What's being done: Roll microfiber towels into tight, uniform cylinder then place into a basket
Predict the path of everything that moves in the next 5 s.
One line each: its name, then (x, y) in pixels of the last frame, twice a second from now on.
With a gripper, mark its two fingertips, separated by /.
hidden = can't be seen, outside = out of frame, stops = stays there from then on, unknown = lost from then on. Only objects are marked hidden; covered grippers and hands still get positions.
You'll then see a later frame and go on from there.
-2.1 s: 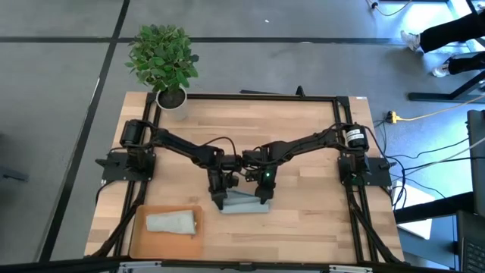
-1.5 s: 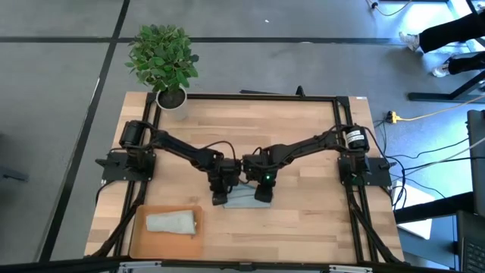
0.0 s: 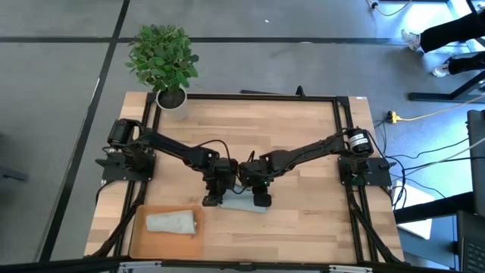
light blue microfiber towel: (243, 199) (246, 199) (247, 199) (246, 198) (246, 193) stops
robot's left gripper: (222, 203)/(222, 203) (222, 201)/(222, 201) (230, 188)/(230, 188) (229, 186)/(229, 186) (230, 183)/(230, 183) (230, 182)/(230, 182) (230, 182)/(230, 182) (230, 182)/(230, 182) (231, 181)/(231, 183) (232, 170)/(231, 174) (229, 179)/(228, 183)
robot's right gripper: (254, 194)/(254, 189) (255, 202)/(254, 197) (256, 205)/(254, 200) (256, 205)/(254, 200) (256, 197)/(255, 192) (259, 187)/(258, 181) (250, 196)/(250, 191) (254, 195)/(254, 190) stops

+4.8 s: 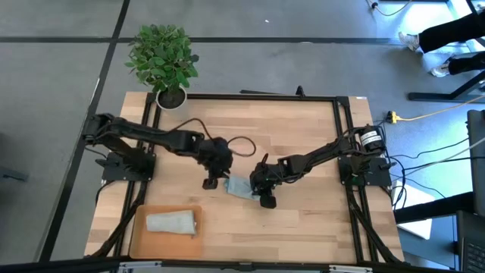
robot's left gripper: (230, 173)/(229, 177) (228, 181)/(227, 185) (228, 181)/(227, 185) (228, 181)/(227, 185) (228, 183)/(227, 187) (232, 181)/(227, 194) (238, 174)/(232, 193) (242, 181)/(236, 199) (242, 181)/(238, 198) (241, 184)/(239, 195) (238, 190)/(237, 193)

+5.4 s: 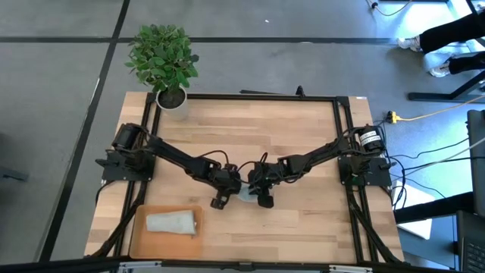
light blue microfiber towel: (242, 191) (223, 190) (205, 192) (191, 213) (176, 234) (171, 242) stops
robot's left gripper: (234, 193)/(234, 194) (215, 189)/(214, 190) (196, 193)/(196, 194) (165, 219)/(165, 220) (161, 238)/(160, 240) (163, 240)/(162, 242) (164, 238)/(162, 244) (164, 243)/(162, 250) (163, 243)/(162, 249) (167, 239)/(165, 247) (167, 240)/(165, 247)

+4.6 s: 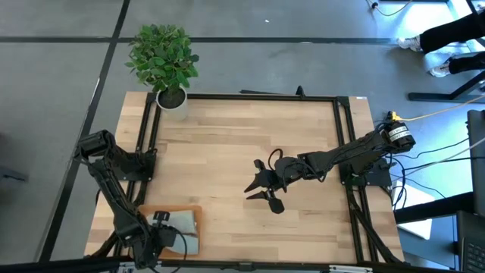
robot's left gripper: (167, 239)/(165, 247) (167, 240)/(165, 247) (167, 240)/(165, 247) (167, 240)/(165, 247) (167, 238)/(164, 249) (165, 237)/(160, 253) (158, 225)/(154, 241) (162, 216)/(158, 232) (163, 214)/(162, 228) (170, 215)/(170, 216) (181, 204)/(181, 204)
robot's right gripper: (247, 199)/(245, 193) (247, 199)/(245, 193) (247, 199)/(245, 193) (247, 199)/(245, 193) (247, 199)/(245, 193) (247, 199)/(245, 193) (247, 199)/(245, 193) (247, 199)/(245, 193) (246, 199)/(244, 192) (245, 198)/(243, 192) (249, 186)/(249, 186)

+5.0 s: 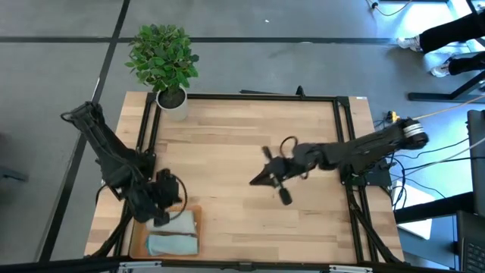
robot's left gripper: (181, 204)/(181, 204) (187, 164)/(187, 164) (181, 148)/(181, 148) (174, 148)/(174, 148) (177, 150)/(177, 150) (188, 155)/(188, 155) stops
robot's right gripper: (249, 186)/(249, 186) (297, 154)/(297, 154) (318, 159)/(318, 159) (326, 159)/(326, 159) (316, 161)/(316, 161) (312, 164)/(311, 164) stops

